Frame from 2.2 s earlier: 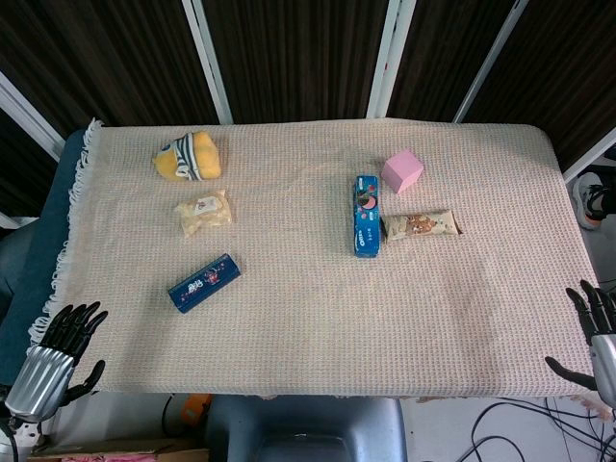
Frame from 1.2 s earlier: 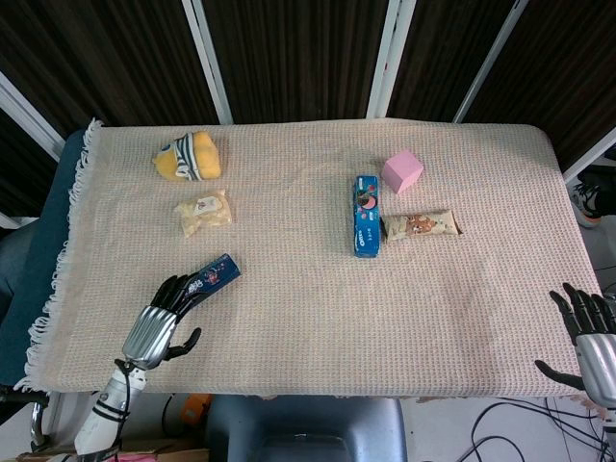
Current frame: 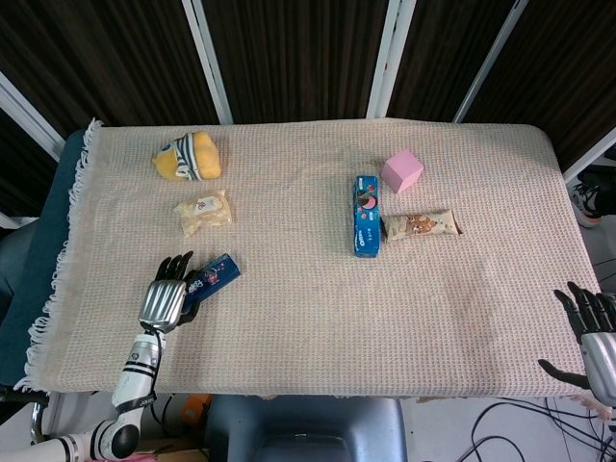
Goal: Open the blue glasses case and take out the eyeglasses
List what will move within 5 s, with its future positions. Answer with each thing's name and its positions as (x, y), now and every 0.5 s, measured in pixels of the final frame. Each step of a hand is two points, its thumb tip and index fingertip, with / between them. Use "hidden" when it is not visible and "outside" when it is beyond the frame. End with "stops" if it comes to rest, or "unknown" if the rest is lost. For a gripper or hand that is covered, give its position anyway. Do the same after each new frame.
left robot hand: (197, 302)/(198, 272) (192, 302)/(194, 273) (189, 304)/(192, 275) (186, 304)/(192, 276) (183, 302)/(189, 276) (178, 297)/(185, 274) (171, 281)/(175, 258) (175, 283)/(182, 256) (180, 309)/(192, 281) (175, 319)/(186, 297) (173, 324)/(182, 302)
right robot hand: (539, 361)/(554, 291) (538, 361)/(553, 291) (537, 361)/(552, 291) (537, 361)/(552, 291) (537, 362)/(552, 292) (537, 362)/(552, 292) (538, 363)/(552, 293) (536, 365)/(551, 294) (534, 368)/(546, 297) (531, 371)/(542, 300) (530, 372)/(539, 301)

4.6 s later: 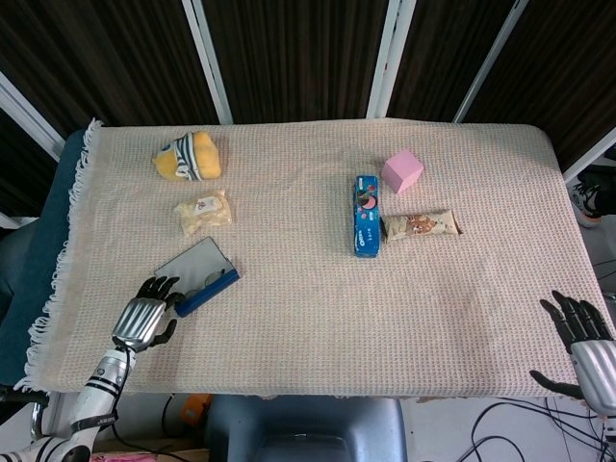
blue glasses case: (197, 277) (195, 280) (190, 303) (200, 324) (226, 344) (239, 336) (244, 333) stops
wire-rimmed eyeglasses: (203, 288) (202, 291) (203, 305) (215, 320) (234, 327) (239, 316) stops
left robot hand: (174, 320)/(184, 299) (172, 324)/(182, 303) (184, 349)/(195, 331) (214, 366)/(228, 345) (246, 363)/(258, 341) (251, 336)/(264, 312) (242, 323)/(255, 297) (236, 317)/(246, 295) (234, 313)/(242, 294) stops
right robot hand: (530, 372)/(541, 300) (530, 373)/(539, 301) (531, 374)/(541, 302) (537, 376)/(551, 304) (542, 379)/(555, 306) stops

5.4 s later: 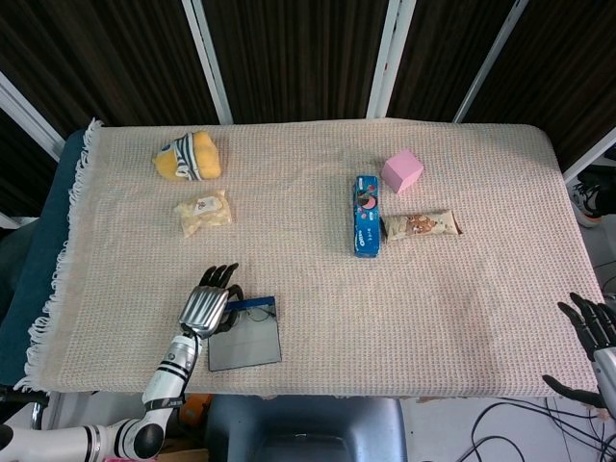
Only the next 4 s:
blue glasses case: (243, 333) (242, 329) (242, 323) (243, 319) (241, 309) (237, 284) (233, 272) stops
wire-rimmed eyeglasses: (244, 315) (245, 312) (246, 307) (249, 325) (255, 356) stops
left robot hand: (235, 312)/(243, 298) (238, 308)/(244, 295) (238, 303)/(244, 290) (238, 299)/(245, 287) (236, 288)/(243, 277) (231, 263)/(235, 252) (223, 255)/(225, 235) (204, 282)/(203, 240) (172, 321)/(177, 274)

